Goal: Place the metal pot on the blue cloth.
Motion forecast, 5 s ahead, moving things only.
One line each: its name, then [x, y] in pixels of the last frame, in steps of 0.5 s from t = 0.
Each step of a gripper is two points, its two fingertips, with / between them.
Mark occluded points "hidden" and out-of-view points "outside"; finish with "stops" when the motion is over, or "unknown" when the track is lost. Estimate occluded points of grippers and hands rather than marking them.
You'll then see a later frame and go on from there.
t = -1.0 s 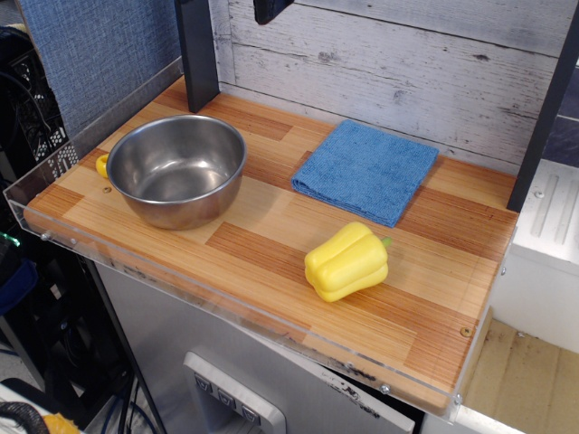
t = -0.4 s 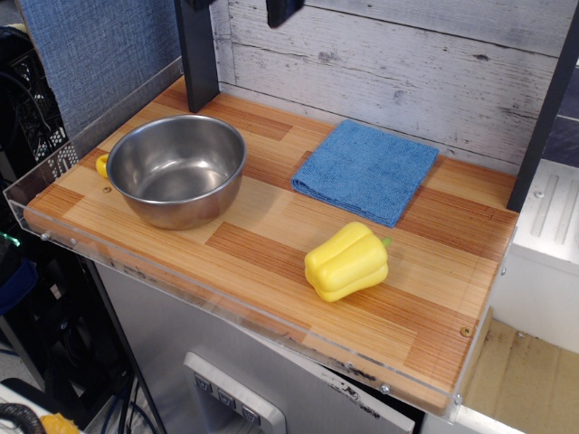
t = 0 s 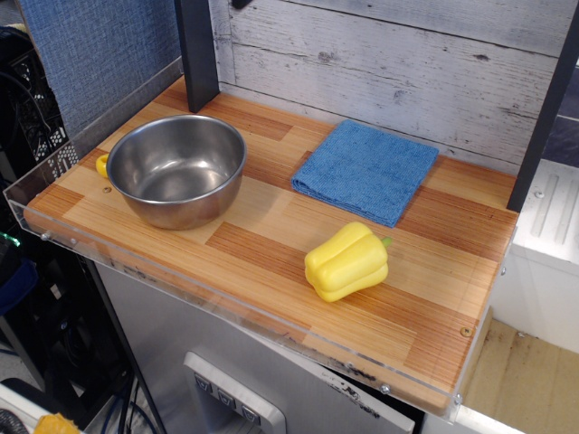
metal pot: [176, 172] [176, 172] [176, 172] [176, 172] [176, 172] [174, 173] [167, 177] [171, 123] [225, 80] [310, 125] [346, 148]
black robot gripper: outside [162, 92]/[219, 114] [162, 129]/[218, 148] [200, 168]/[254, 191] [214, 188]/[268, 217] [214, 191]/[243, 209] [212, 195]/[225, 206] [205, 119]/[220, 129] [254, 65]/[271, 76] [345, 116]/[359, 127] [382, 145]/[394, 155]

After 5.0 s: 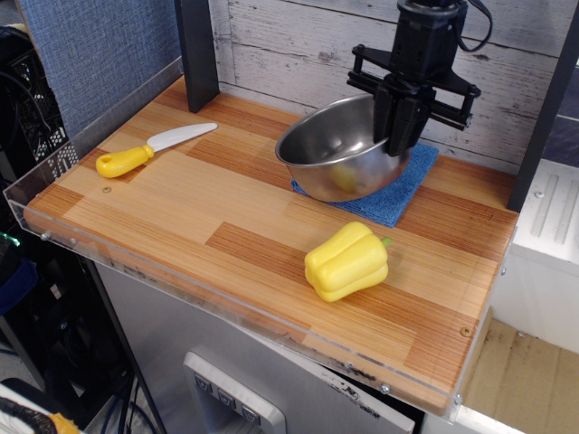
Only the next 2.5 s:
metal pot: [346, 148] [351, 145] [356, 141] [371, 155] stops
black robot gripper: [382, 145]/[394, 155] [385, 139]/[399, 149] [389, 133]/[404, 144] [378, 137]/[423, 158] outside outside

